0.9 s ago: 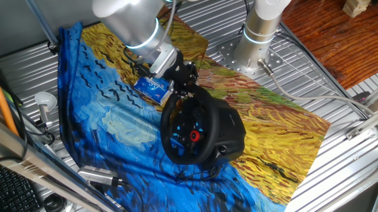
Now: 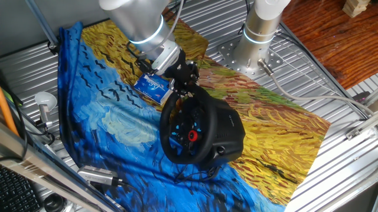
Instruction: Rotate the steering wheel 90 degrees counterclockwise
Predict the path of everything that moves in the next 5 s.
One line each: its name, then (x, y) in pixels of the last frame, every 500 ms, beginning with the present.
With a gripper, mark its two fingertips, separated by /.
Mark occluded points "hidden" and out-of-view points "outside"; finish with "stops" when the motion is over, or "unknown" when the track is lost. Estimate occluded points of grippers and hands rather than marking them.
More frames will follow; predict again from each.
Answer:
gripper: (195, 88)/(191, 94) (196, 88)/(191, 94) (195, 88)/(191, 94) (194, 88)/(191, 94) (192, 89)/(189, 95) (191, 89)/(187, 95) (189, 90)/(186, 96) (188, 90)/(185, 96) (187, 92)/(184, 97) (187, 92)/(184, 98) (188, 89)/(183, 98)

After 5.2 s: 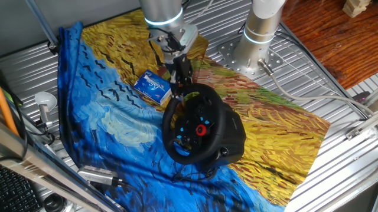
gripper: (188, 86)/(182, 98) (188, 76)/(178, 91) (184, 70)/(175, 80) (183, 70)/(181, 70) (186, 63)/(185, 63) (175, 71)/(174, 71) (194, 51)/(194, 51) (186, 61)/(186, 61) (180, 58)/(177, 57) (173, 58)/(168, 56) (173, 58)/(168, 56)

